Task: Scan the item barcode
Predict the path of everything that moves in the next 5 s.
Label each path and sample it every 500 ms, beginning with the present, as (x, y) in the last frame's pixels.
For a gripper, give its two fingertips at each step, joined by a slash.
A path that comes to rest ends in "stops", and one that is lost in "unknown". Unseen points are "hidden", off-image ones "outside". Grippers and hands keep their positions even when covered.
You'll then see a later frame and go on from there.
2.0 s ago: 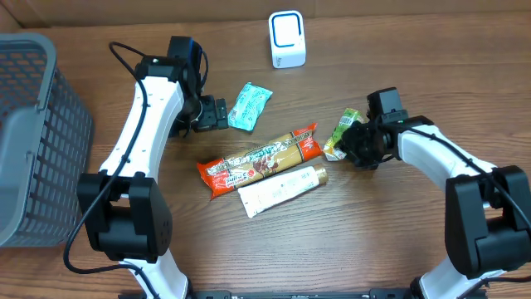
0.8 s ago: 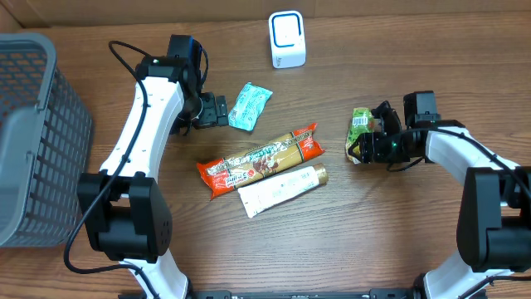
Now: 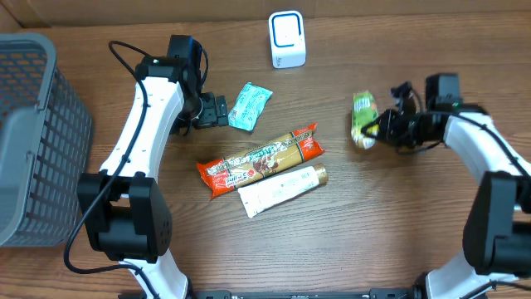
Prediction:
green snack pouch: (363, 120) (355, 84) (351, 78) (351, 67) (350, 57) (335, 40) (316, 22) (306, 19) (302, 27) (313, 32) (382, 28)
robot's right gripper: (364, 131)/(365, 131) (355, 102)/(356, 102) (352, 98)/(353, 97) (355, 98)/(355, 97) (354, 85)/(355, 84) (332, 41)/(334, 40) (322, 20)/(323, 19) (314, 34)/(315, 33) (312, 36)/(313, 35) (311, 50)/(312, 49) (362, 34)/(364, 33)

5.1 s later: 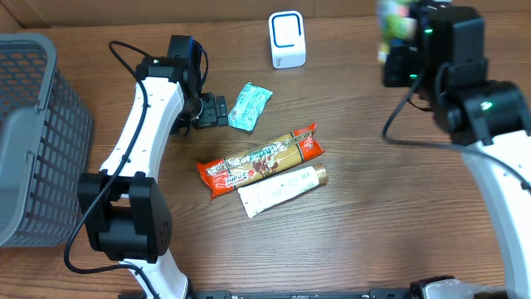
green snack pouch: (396, 27) (414, 69) (433, 111) (441, 128) stops
white tube with gold cap: (282, 189) (282, 189) (282, 189) (282, 189) (282, 189) (297, 191) (333, 193) (357, 195) (357, 195) (357, 193) (356, 188)
robot's right gripper: (393, 48)/(395, 48) (437, 108)/(439, 108) (428, 131)/(449, 134) (407, 84)/(444, 94) (312, 115)/(339, 116) (249, 174)/(273, 171) (275, 195)/(302, 197) (321, 158)/(349, 162) (348, 180)/(377, 186) (346, 204)/(371, 211) (349, 204)/(358, 207)

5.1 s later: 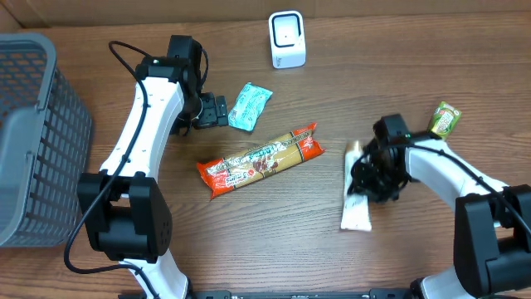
white tube with gold cap: (356, 187) (362, 156) (363, 152) (359, 154) (357, 149) (368, 120) (379, 91) (383, 80) (354, 43) (328, 14) (334, 18)
robot's right gripper: (351, 196)/(360, 198) (350, 155)/(376, 154) (369, 154)/(397, 163) (354, 162)/(373, 167) (358, 174)/(361, 176) (360, 171)/(361, 171) (384, 113)/(384, 113) (381, 106)/(381, 106) (374, 20)/(374, 20) (324, 40)/(324, 40) (336, 61)/(336, 61)

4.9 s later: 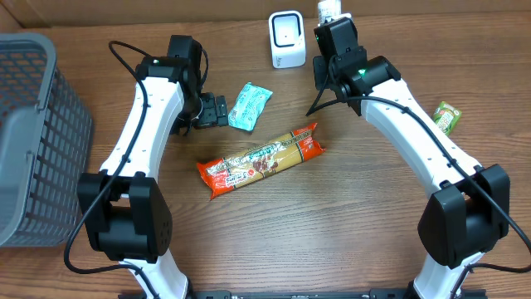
white tube with gold cap: (332, 20) (343, 10) (346, 3) (318, 9) (308, 16) (304, 23) (308, 23) (314, 23) (375, 29) (420, 57) (432, 103)
robot's right gripper: (335, 62)/(335, 62) (353, 36)/(353, 36) outside (328, 22)/(328, 22) (315, 38)/(315, 38) (320, 36)/(320, 36) (328, 35)/(328, 35) (331, 36)/(331, 36) (355, 32)/(355, 32) (417, 107)/(417, 107) (432, 112)/(447, 127)

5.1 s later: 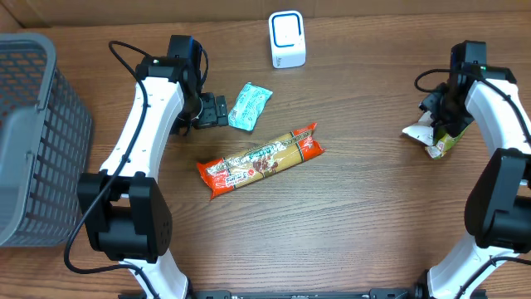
orange spaghetti packet: (261, 161) (261, 161) (261, 161) (261, 161) (263, 160) (270, 157) (283, 152) (297, 146) (311, 140) (319, 142) (324, 144)
robot's left gripper: (180, 130)/(220, 123) (180, 130)/(220, 123) (178, 132)/(217, 126) (105, 95)/(153, 81) (100, 96)/(149, 81) stops
robot's right gripper: (426, 111)/(445, 127) (386, 94)/(413, 116) (303, 123)/(337, 138) (280, 147)/(307, 161) (273, 153)/(294, 163) (293, 150)/(293, 150) (324, 118)/(333, 120) (276, 127)/(315, 123) (291, 150)/(329, 147) (311, 163)/(348, 153) (298, 143)/(325, 132)

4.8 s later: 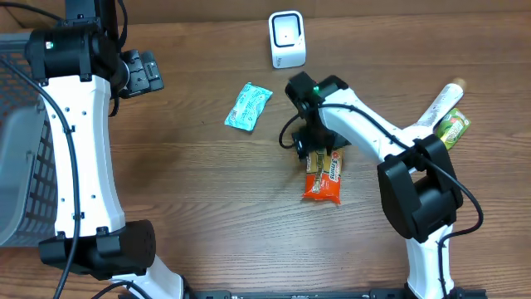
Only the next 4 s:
orange spaghetti packet: (324, 144) (324, 144) (333, 142) (334, 143) (290, 148) stops
robot's right gripper: (309, 154)/(344, 142) (293, 158)/(318, 147) (323, 157)/(338, 151) (330, 152)/(331, 151) (291, 138)/(291, 138) (298, 154)/(318, 157) (290, 156)/(313, 155) (284, 168)/(308, 162) (291, 160)/(296, 159)

